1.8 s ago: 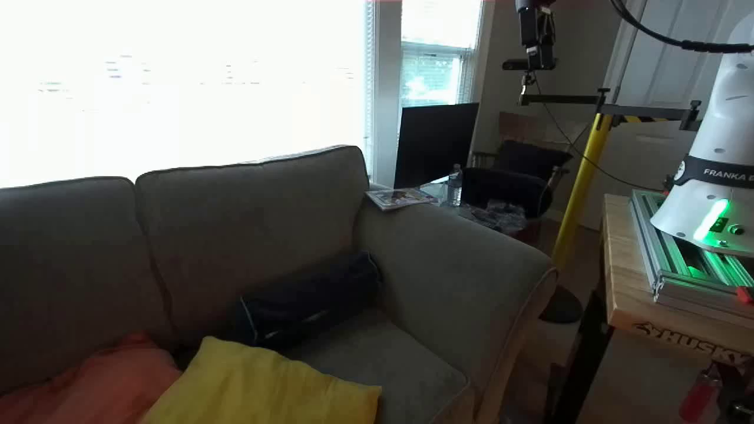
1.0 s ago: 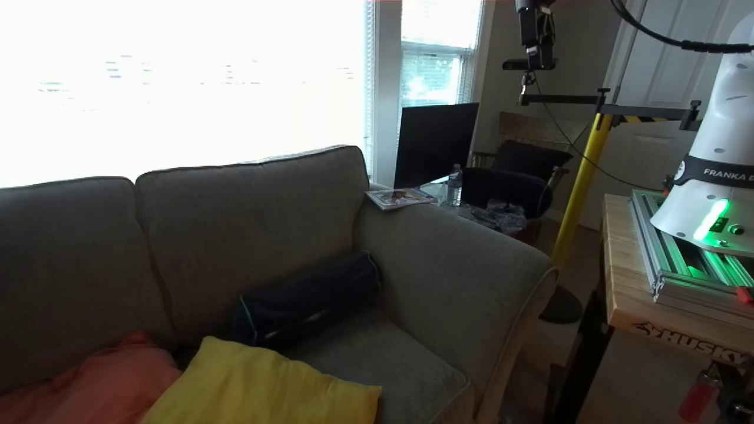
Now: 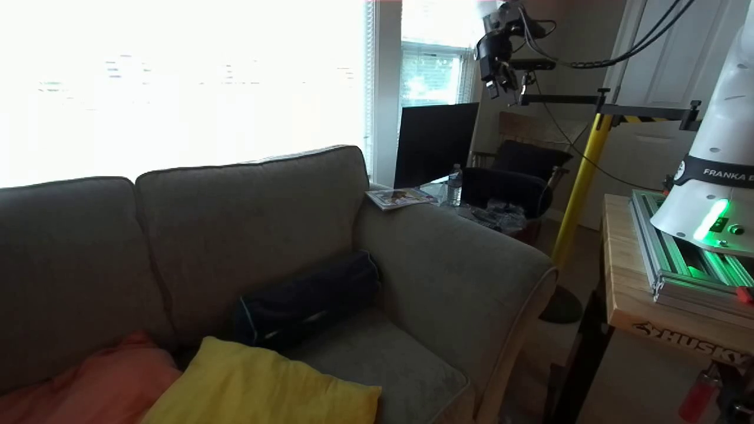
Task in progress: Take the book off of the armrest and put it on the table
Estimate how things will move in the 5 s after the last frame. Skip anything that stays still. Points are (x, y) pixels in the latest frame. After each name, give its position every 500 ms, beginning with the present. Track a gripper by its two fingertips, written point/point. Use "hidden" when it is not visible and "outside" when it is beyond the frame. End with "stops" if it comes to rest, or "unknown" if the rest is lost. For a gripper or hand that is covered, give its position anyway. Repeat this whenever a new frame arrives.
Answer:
gripper: (514, 103)/(497, 97) (478, 127)/(459, 121) (456, 155)/(435, 149) (451, 185)/(430, 178) (448, 190)/(428, 182) (438, 190)/(418, 181) (439, 190)/(419, 181) (446, 190)/(427, 182) (442, 197)/(423, 187) (429, 203)/(413, 192) (423, 201)/(416, 195)

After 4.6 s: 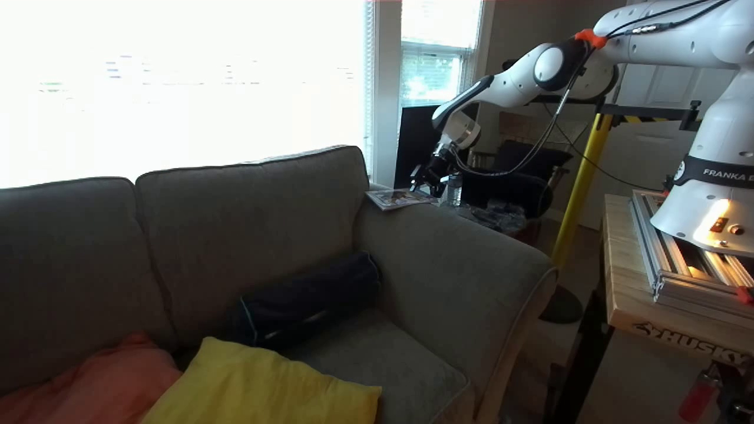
thin illustrated book: (399, 198) (402, 196) (404, 195) (422, 184) (450, 167) (472, 139) (469, 131) (468, 133) (468, 135) (473, 160) (476, 178)
gripper: (427, 203)/(413, 192) (423, 201)/(417, 195) (420, 193)/(419, 192) (433, 174)/(432, 173) (458, 154)/(456, 153) (479, 118)/(478, 117) (474, 100)/(472, 99) (479, 114)/(477, 113) (478, 114)/(476, 113) (482, 141)/(479, 141) (490, 163)/(488, 162)

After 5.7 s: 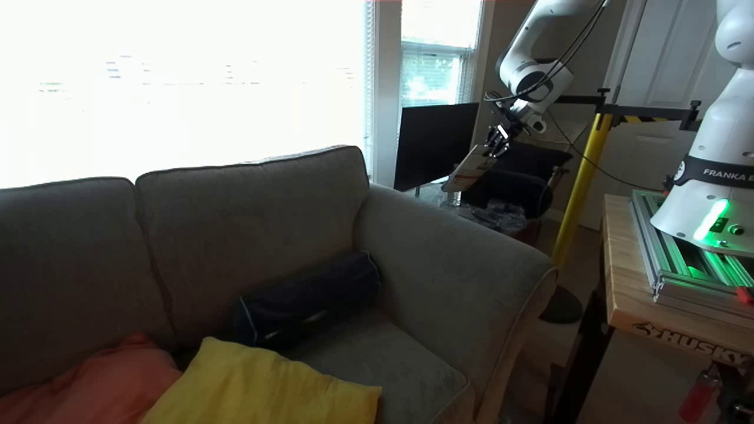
thin illustrated book: (469, 170) (465, 180) (461, 190) (455, 196) (447, 198) (455, 211) (462, 215) stops
gripper: (482, 157)/(481, 156) (478, 143)/(478, 141) (480, 175)/(479, 173) (463, 184)/(462, 183) (458, 191)/(457, 189) (474, 215)/(472, 214) (484, 227)/(475, 217) (499, 213)/(479, 200) (508, 176)/(484, 170) (491, 147)/(469, 148) (497, 128)/(478, 133)

